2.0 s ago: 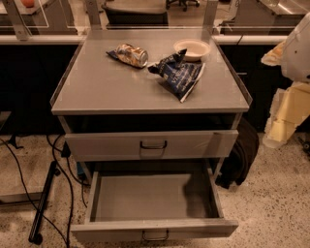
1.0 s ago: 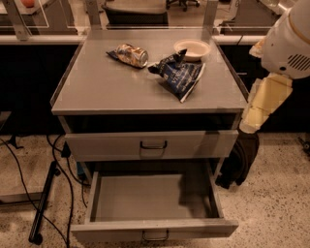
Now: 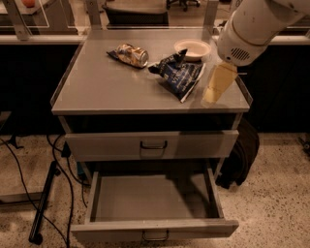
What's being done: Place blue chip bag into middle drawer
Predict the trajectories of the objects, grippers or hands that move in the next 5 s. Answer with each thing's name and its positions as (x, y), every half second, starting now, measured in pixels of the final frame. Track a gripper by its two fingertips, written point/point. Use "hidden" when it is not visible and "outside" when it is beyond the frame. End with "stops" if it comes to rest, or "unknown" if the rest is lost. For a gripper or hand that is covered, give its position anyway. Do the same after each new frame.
robot gripper with yellow fingers: (207, 104)/(205, 95) (207, 104)/(205, 95) (204, 103)/(204, 94) (197, 98)/(197, 88) (189, 93)/(191, 81) (182, 89)/(185, 76) (173, 87)/(177, 72) (171, 89)/(176, 73) (169, 91)/(175, 74) (168, 91)/(174, 74) (171, 87)/(175, 74)

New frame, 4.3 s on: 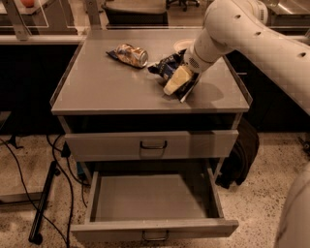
blue chip bag: (178, 75) (179, 73) (179, 72) (179, 69) (179, 67) (182, 67) (178, 67) (179, 69) (183, 81) (188, 99) (193, 116)
robot gripper with yellow fingers: (167, 92)/(174, 74) (170, 88)/(175, 74) (173, 85)/(176, 74) (176, 81)/(178, 74) (180, 78)/(182, 72) (186, 78)/(187, 71) (186, 77)/(187, 69) (188, 79)/(188, 71) (194, 92)/(194, 82) (201, 110)/(203, 97) (209, 128)/(211, 112)

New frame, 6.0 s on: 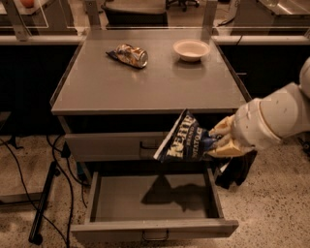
blue chip bag: (192, 142) (190, 158) (186, 177) (182, 180) (178, 184) (173, 187) (169, 188) (167, 189) (164, 189) (162, 188) (159, 187)
robot gripper with yellow fingers: (207, 153)/(208, 137) (203, 170)/(202, 155) (197, 186)/(197, 173) (193, 190)/(192, 177) (189, 193)/(188, 180) (184, 196)/(184, 184) (179, 197)/(179, 185) (177, 196)/(177, 185) (174, 195)/(174, 184) (170, 194)/(170, 184) (167, 193)/(167, 184)

